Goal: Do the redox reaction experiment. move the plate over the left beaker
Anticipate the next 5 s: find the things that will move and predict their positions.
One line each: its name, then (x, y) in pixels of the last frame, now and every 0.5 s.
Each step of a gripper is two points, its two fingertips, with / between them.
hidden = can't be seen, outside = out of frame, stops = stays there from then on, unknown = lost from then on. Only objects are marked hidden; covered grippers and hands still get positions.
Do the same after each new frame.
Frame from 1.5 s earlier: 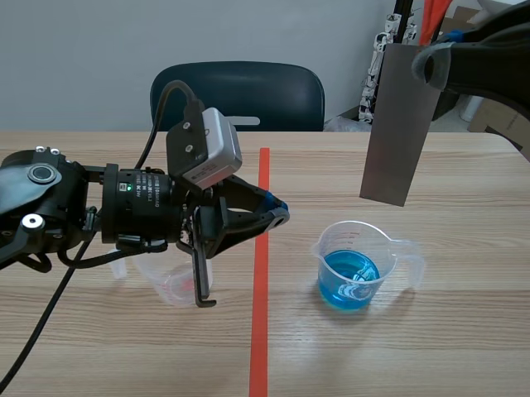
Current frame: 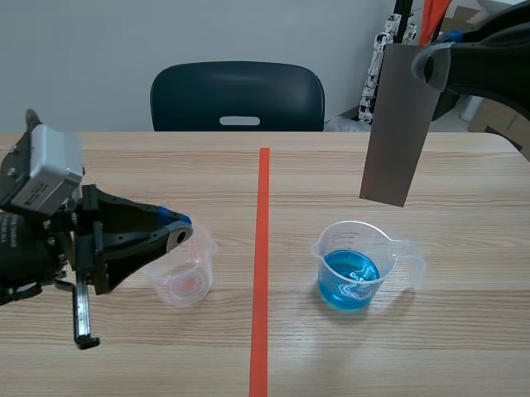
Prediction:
metal plate with red clip: (399, 121) (365, 129) (325, 136) (280, 135) (218, 121) (177, 117) (137, 113) (133, 118) (138, 124) stops
robot's left gripper: (186, 229)/(186, 229) (102, 291)/(102, 291) (55, 374)/(55, 374) outside outside outside/(43, 391) outside/(45, 382) outside/(48, 376) outside/(50, 371) stops
robot's right gripper: (429, 57)/(429, 56) (422, 59)/(422, 58) (348, 81)/(348, 81) (301, 74)/(302, 73) (221, 63)/(221, 62) (155, 69)/(155, 69) (122, 49)/(123, 49) (129, 59)/(129, 58) (130, 63)/(131, 62) (134, 65)/(134, 65) (134, 65)/(134, 65)

